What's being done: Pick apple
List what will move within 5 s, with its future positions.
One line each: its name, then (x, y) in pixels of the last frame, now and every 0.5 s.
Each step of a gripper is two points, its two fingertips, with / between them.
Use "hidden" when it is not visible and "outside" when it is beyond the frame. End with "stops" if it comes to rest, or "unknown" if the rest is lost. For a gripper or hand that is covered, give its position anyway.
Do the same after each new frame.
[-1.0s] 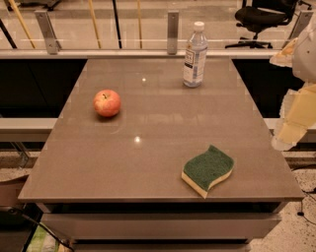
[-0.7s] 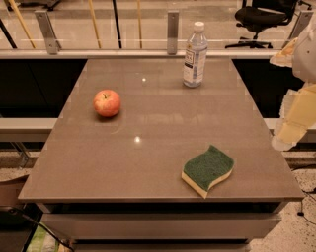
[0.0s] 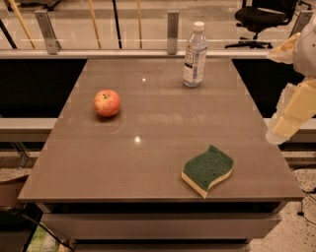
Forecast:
white gripper with cream fingers: (271, 139)/(268, 56) (253, 133)/(260, 62) (237, 129)/(253, 65) (223, 126)/(246, 66) (220, 123)/(247, 62) (203, 118)/(230, 60) (185, 118)/(214, 64) (168, 119)/(202, 69) (152, 117)/(188, 71) (141, 112)/(177, 69) (132, 108)/(167, 67)

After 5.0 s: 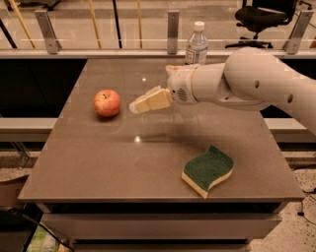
red apple: (107, 103) (107, 103) (107, 103) (107, 103) (107, 103) (107, 103) (107, 103) (106, 103) (105, 104) (104, 103) (105, 97)
white gripper with cream fingers: (132, 108)/(167, 67) (125, 110)/(158, 70) (118, 113)/(148, 73) (111, 117)/(139, 77) (105, 118)/(130, 80) (99, 116)/(122, 81) (93, 115)/(114, 83) (93, 110)/(107, 88) (92, 109)/(105, 88) (92, 107)/(104, 87) (92, 101)/(104, 81)

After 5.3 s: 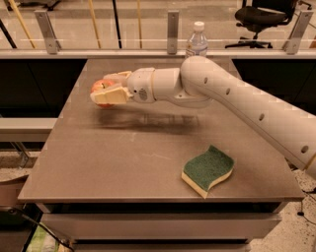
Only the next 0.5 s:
red apple: (105, 94) (105, 82)
white gripper with cream fingers: (92, 97)/(104, 78) (92, 86)/(105, 66)

